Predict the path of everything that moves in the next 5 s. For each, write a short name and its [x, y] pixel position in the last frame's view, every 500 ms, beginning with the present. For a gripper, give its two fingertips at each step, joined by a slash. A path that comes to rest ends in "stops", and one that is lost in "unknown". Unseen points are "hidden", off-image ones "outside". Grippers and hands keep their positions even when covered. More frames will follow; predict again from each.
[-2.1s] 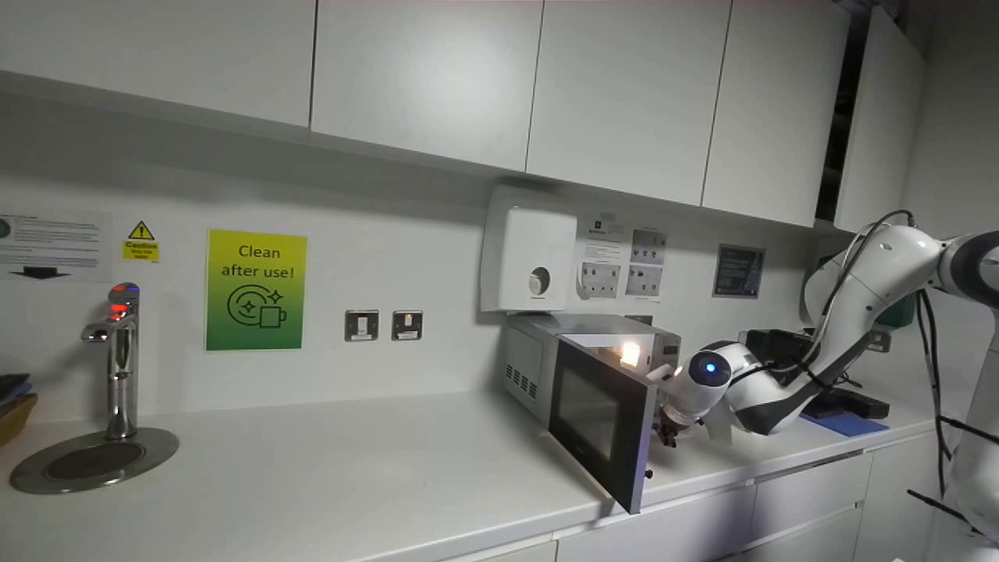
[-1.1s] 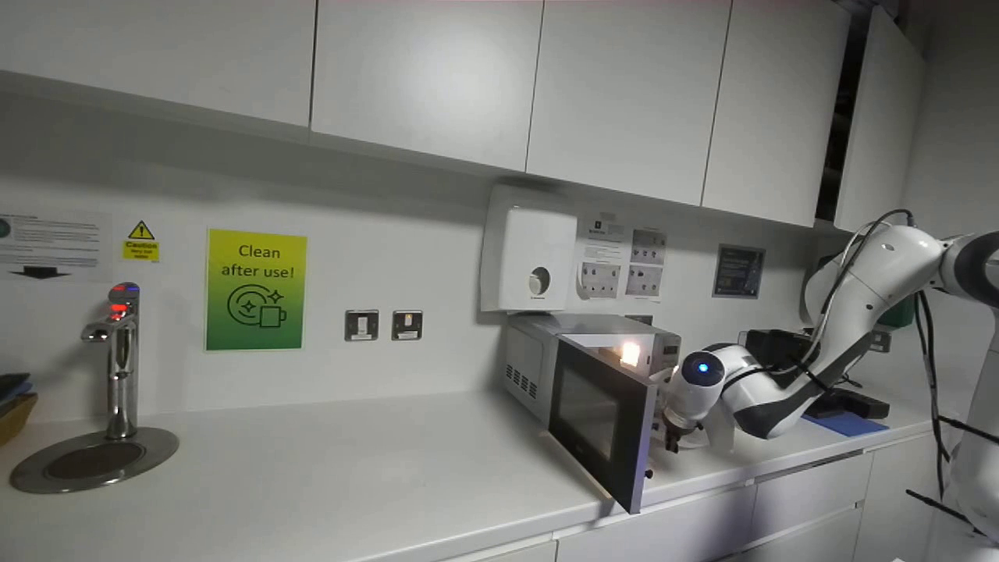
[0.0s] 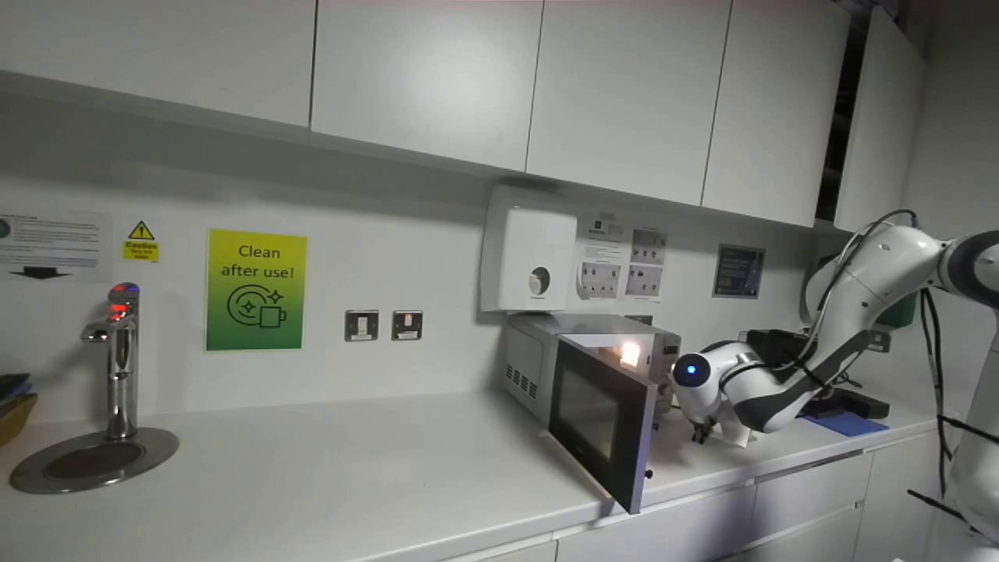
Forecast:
white plate: [716, 426] [730, 426] [743, 425] [754, 425] [754, 425] [751, 427] [748, 431] [744, 435] stops
gripper: [706, 429]/[705, 431] [722, 429]/[722, 430] [734, 427]/[734, 428] [741, 423]/[741, 425] [740, 423]/[740, 425] [736, 424]/[735, 425] [731, 429]/[731, 430] [730, 432]/[729, 435] [732, 422]/[725, 442] [729, 411]/[718, 441] [701, 388]/[685, 414]

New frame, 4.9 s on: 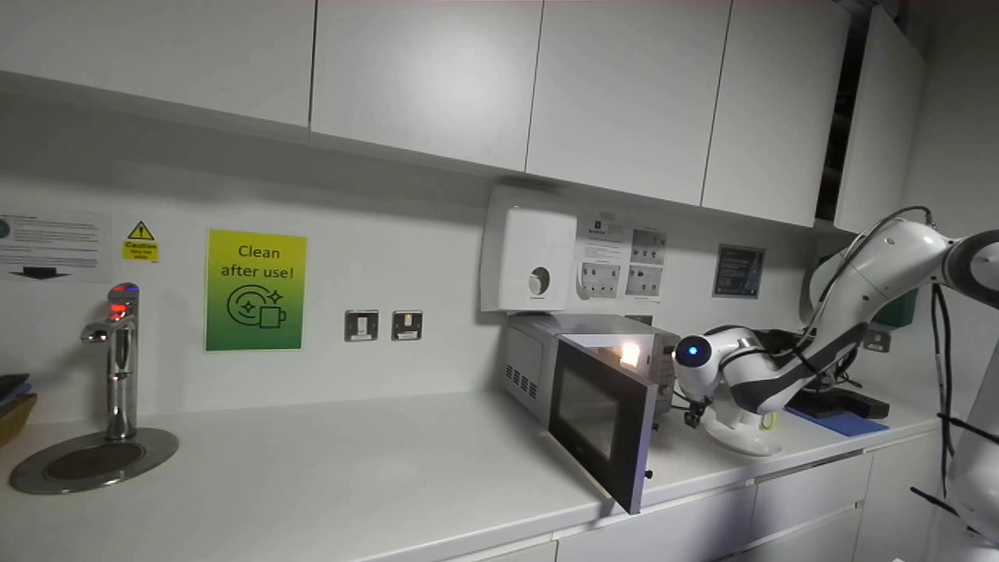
gripper: [710, 394]/[696, 421] [674, 370]/[657, 395] [641, 341]/[622, 365] [622, 310]/[600, 333] [602, 295]/[578, 316] [580, 298]/[557, 314] [567, 316]/[548, 327] [563, 330]/[548, 338] [569, 347]/[557, 354] [578, 356]/[566, 364] [585, 356]/[572, 364]

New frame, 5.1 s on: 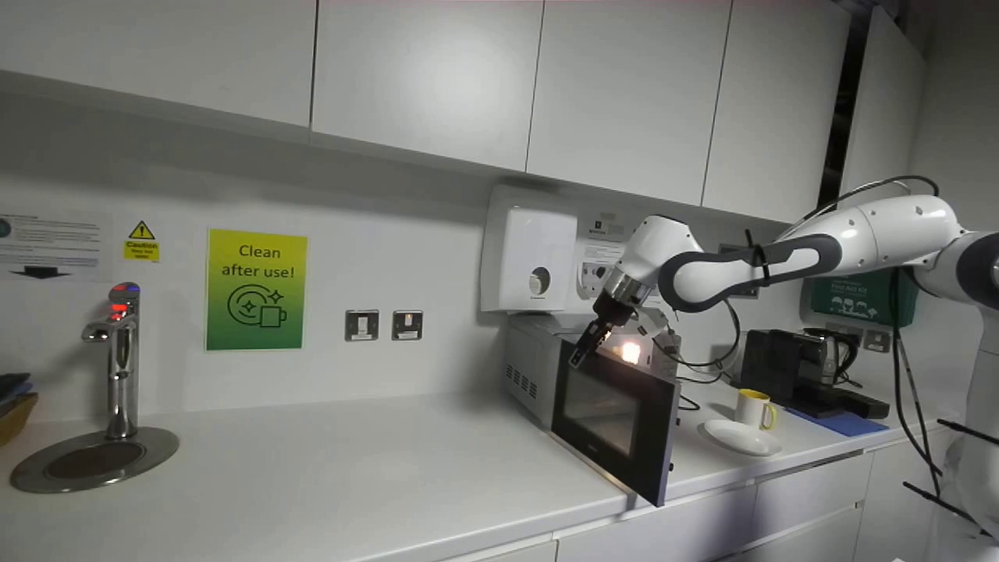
black microwave door: [615, 418] [630, 408] [625, 390] [611, 381] stops
gripper: [585, 355]/[573, 363] [596, 349]/[581, 359] [618, 351]/[600, 358] [638, 350]/[618, 357] [656, 350]/[635, 356] [673, 351]/[649, 355] [680, 353]/[655, 356] [675, 354]/[650, 355] [666, 356]/[642, 356] stops

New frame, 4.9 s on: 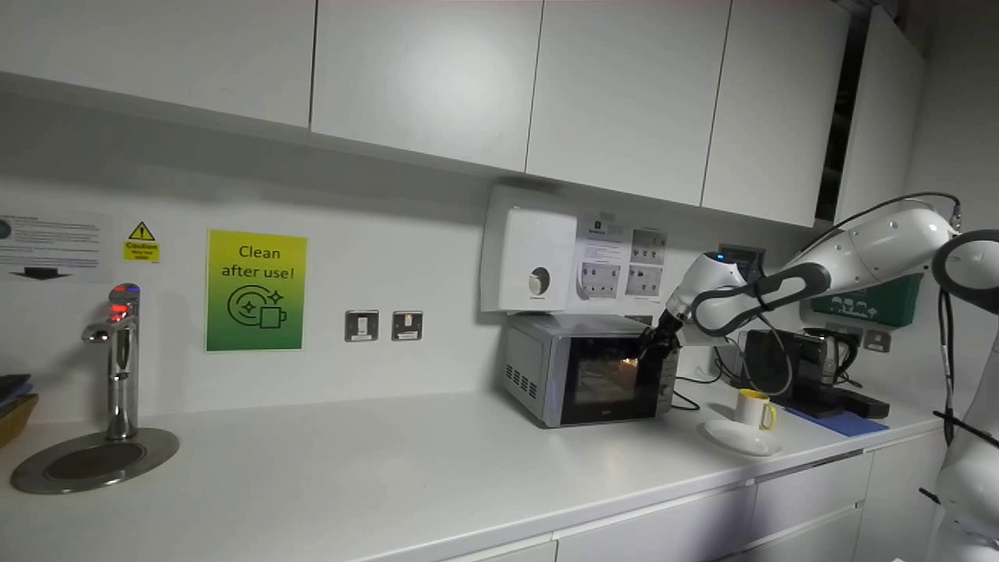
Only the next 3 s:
gripper: [662, 356]/[639, 356] [656, 348]/[633, 348] [655, 348]/[633, 348] [654, 348]/[632, 349] [660, 355]/[638, 354] [674, 359]/[651, 357] [690, 362]/[666, 362]

